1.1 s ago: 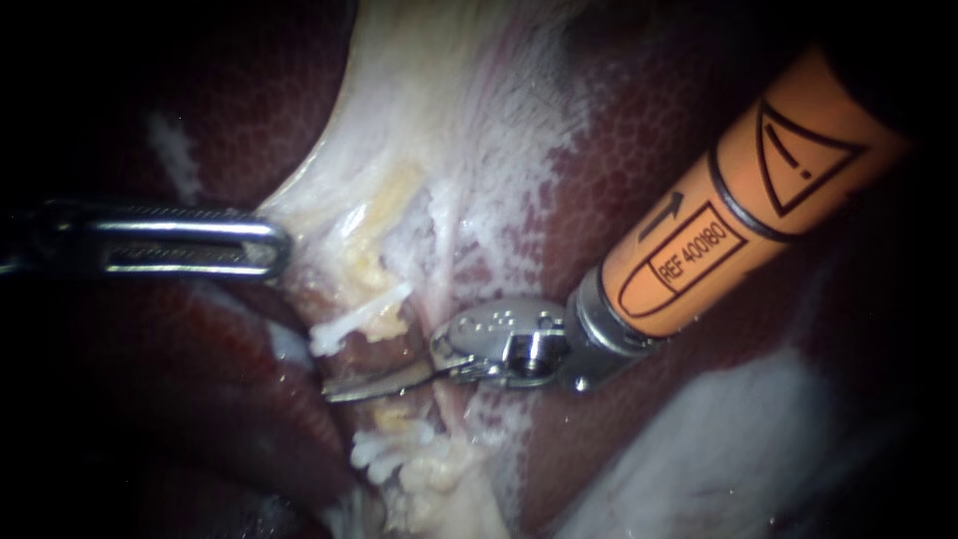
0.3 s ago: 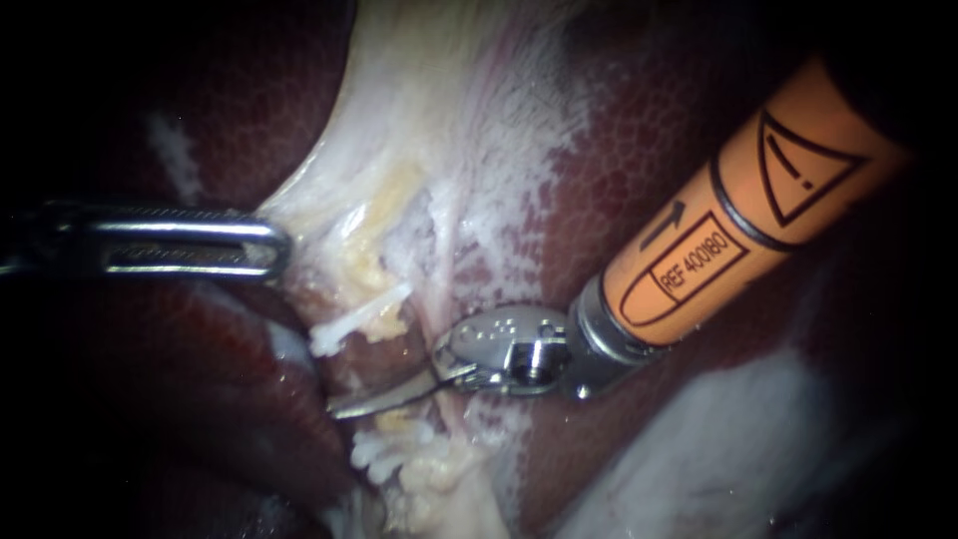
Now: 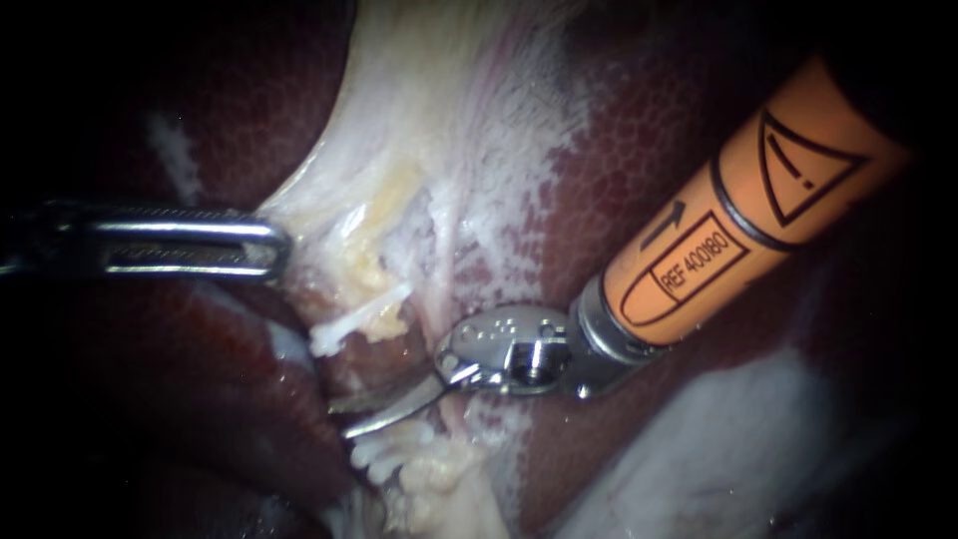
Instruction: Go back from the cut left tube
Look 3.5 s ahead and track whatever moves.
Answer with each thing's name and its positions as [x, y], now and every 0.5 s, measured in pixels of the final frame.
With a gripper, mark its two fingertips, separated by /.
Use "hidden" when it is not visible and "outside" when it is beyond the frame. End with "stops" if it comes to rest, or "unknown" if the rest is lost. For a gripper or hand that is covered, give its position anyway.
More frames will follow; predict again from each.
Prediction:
pale gallbladder with clipped duct: [398, 156] [398, 156] [398, 156] [398, 156] [399, 156] [412, 154] [439, 156] [440, 156]
left gripper: [284, 237]/[281, 260] [284, 237]/[281, 260] [284, 237]/[281, 260] [284, 237]/[281, 260] [287, 235]/[284, 258] [310, 241]/[307, 265] [385, 265]/[382, 284] [389, 266]/[386, 286]
right gripper: [328, 407]/[343, 436] [353, 402]/[373, 434] [430, 349]/[457, 402] [529, 265]/[566, 350] [565, 249]/[592, 347] [572, 249]/[594, 350] [584, 249]/[608, 349] [587, 246]/[608, 346]

